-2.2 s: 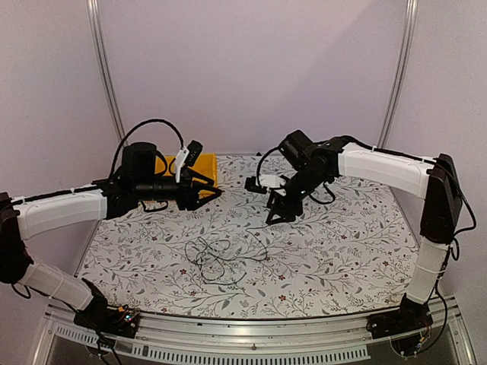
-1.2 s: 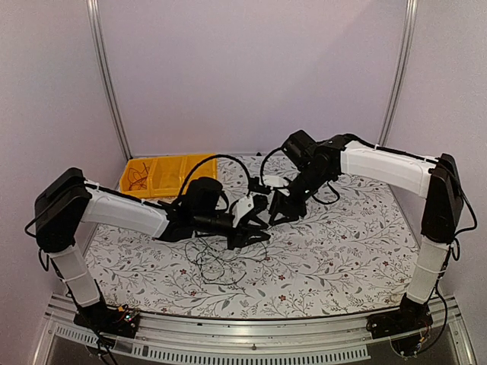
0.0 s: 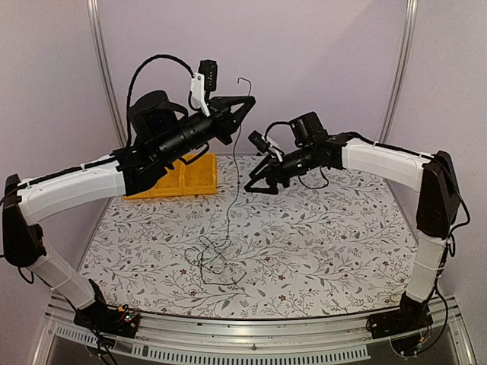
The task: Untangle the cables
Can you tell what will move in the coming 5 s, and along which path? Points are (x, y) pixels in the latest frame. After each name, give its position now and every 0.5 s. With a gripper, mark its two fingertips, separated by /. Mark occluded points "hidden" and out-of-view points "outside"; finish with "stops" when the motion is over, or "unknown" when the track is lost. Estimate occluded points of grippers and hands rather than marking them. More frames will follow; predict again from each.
thin black cable: (228, 214) (230, 153) (232, 122) (211, 127) (197, 130) (173, 126) (117, 99) (162, 123) (146, 116) (138, 112) (158, 118)
thin dark green cable: (211, 264) (212, 262) (212, 262) (212, 262) (211, 262) (212, 262) (219, 259) (226, 254) stops
robot's left gripper: (253, 100)/(253, 100) (236, 8)/(236, 8) outside outside outside outside outside outside (146, 7)/(146, 7) (137, 14)/(137, 14) (133, 32)/(133, 32)
robot's right gripper: (246, 190)/(251, 178) (233, 222)/(235, 214) (239, 241)/(244, 236) (255, 232)/(261, 225) (248, 221)/(254, 206) (217, 236)/(219, 229) (242, 239)/(242, 238) (247, 205)/(252, 189) (280, 200)/(284, 181) (285, 208)/(289, 188) (284, 208)/(289, 188)

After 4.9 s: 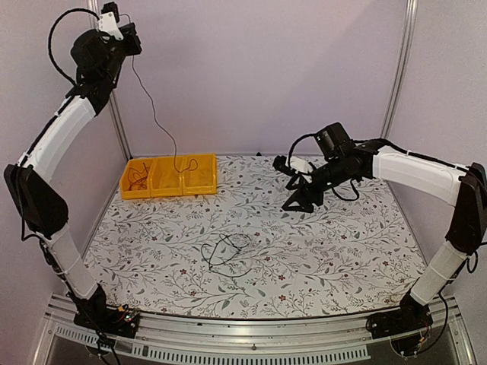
thin black cable: (157, 119) (163, 117) (150, 116) (148, 116) (164, 150) (165, 161) (171, 168) (169, 172) (167, 175) stops
robot's left gripper: (132, 26)/(132, 26) (142, 32)/(142, 32) (136, 7)/(136, 7) (133, 26)/(133, 26) (151, 96)/(151, 96) (150, 118)/(150, 118) (168, 143)/(168, 143) (171, 154)/(171, 154) (172, 170)/(174, 169) (165, 163)/(175, 161) (151, 142)/(159, 140)
robot's right gripper: (284, 208)/(289, 188) (286, 211)/(290, 192) (283, 211)/(288, 192) (283, 211)/(288, 192) (285, 215)/(289, 196) (284, 216)/(289, 197) (287, 221)/(291, 202) stops

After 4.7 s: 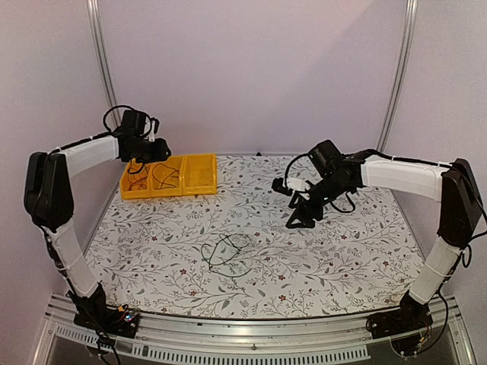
thin dark green cable: (226, 254) (226, 254) (226, 254) (226, 254) (226, 254) (226, 254) (227, 238) (218, 177) (193, 119) (146, 121) (106, 125)
robot's left gripper: (159, 156)/(170, 154) (160, 148)/(168, 147) (182, 208)/(191, 209) (196, 240)/(202, 240) (205, 242)/(212, 243) (204, 246)/(210, 246) (212, 228)/(212, 228) (171, 68)/(171, 68) outside outside outside
robot's right gripper: (288, 226)/(292, 207) (287, 223)/(289, 207) (266, 225)/(265, 208) (249, 252)/(246, 232) (245, 256)/(241, 236) (247, 261)/(243, 241) (249, 258)/(247, 243) (259, 252)/(258, 240) (261, 253)/(261, 239) (269, 244)/(270, 233) (284, 236)/(287, 222)

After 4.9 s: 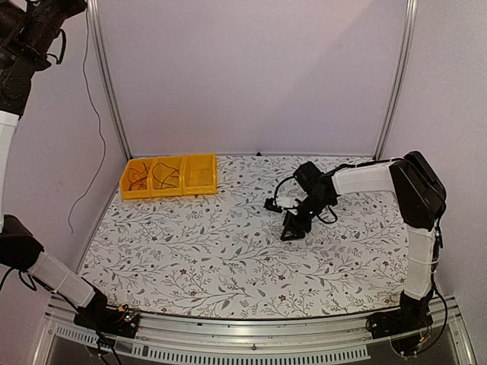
thin dark green cable: (97, 125) (164, 124) (171, 122) (158, 128) (153, 109) (140, 100) (137, 104) (141, 110) (152, 112) (161, 119) (172, 136)
robot's left gripper: outside (101, 13)/(101, 13) (125, 35)/(125, 35) (119, 23)/(119, 23) (103, 7)/(103, 7) (96, 3)/(96, 3) outside (101, 9)/(101, 9) (127, 30)/(127, 30) (123, 0)/(123, 0) (134, 31)/(134, 31)
robot's right gripper: (283, 238)/(286, 224) (282, 198)/(286, 178) (288, 201)/(292, 182) (289, 202)/(293, 183) (289, 202)/(293, 183) (288, 204)/(291, 184) (286, 207)/(289, 187) (286, 210)/(290, 191) (286, 213)/(290, 193) (286, 214)/(289, 194) (282, 217)/(285, 197)

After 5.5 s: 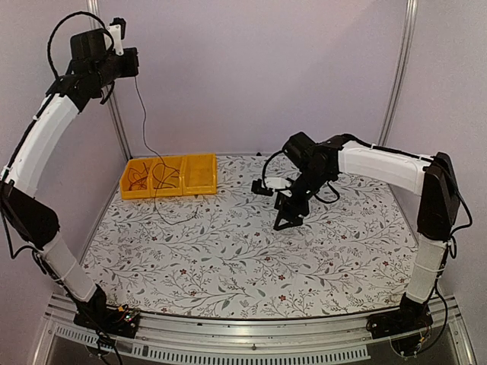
thin dark green cable: (158, 157) (162, 132) (168, 120) (169, 139) (169, 166) (169, 170) (170, 174) (169, 177) stops
robot's left gripper: (135, 56)/(135, 56) outside (128, 16)/(128, 16) (138, 65)/(138, 65) (138, 103)/(138, 103) (157, 126)/(157, 126) (165, 147)/(165, 147) (165, 154)/(166, 154) (166, 171)/(169, 171) (151, 144)/(164, 143) (173, 168)/(183, 169)
robot's right gripper: (276, 229)/(278, 208) (276, 230)/(277, 210) (276, 232)/(277, 212) (278, 237)/(279, 217) (280, 241)/(281, 221) (281, 245)/(282, 225) (288, 252)/(288, 232) (289, 253)/(289, 233) (287, 251)/(287, 230) stops

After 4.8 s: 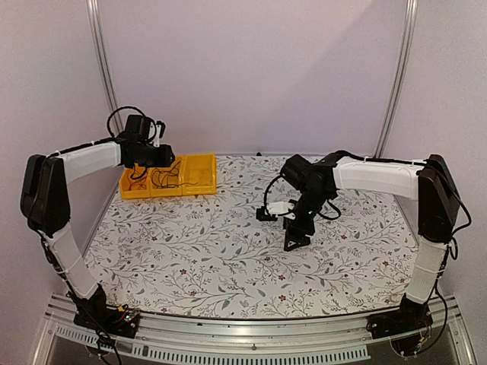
robot's left gripper: (163, 159)/(174, 159) (174, 176)/(184, 179) (177, 183)/(186, 188) (181, 186)/(181, 186) (163, 170)/(163, 170) (173, 178)/(174, 178) (148, 152)/(159, 153) (144, 177)/(153, 175) (144, 177)/(152, 175) (151, 172)/(152, 171) (159, 169)/(159, 169)

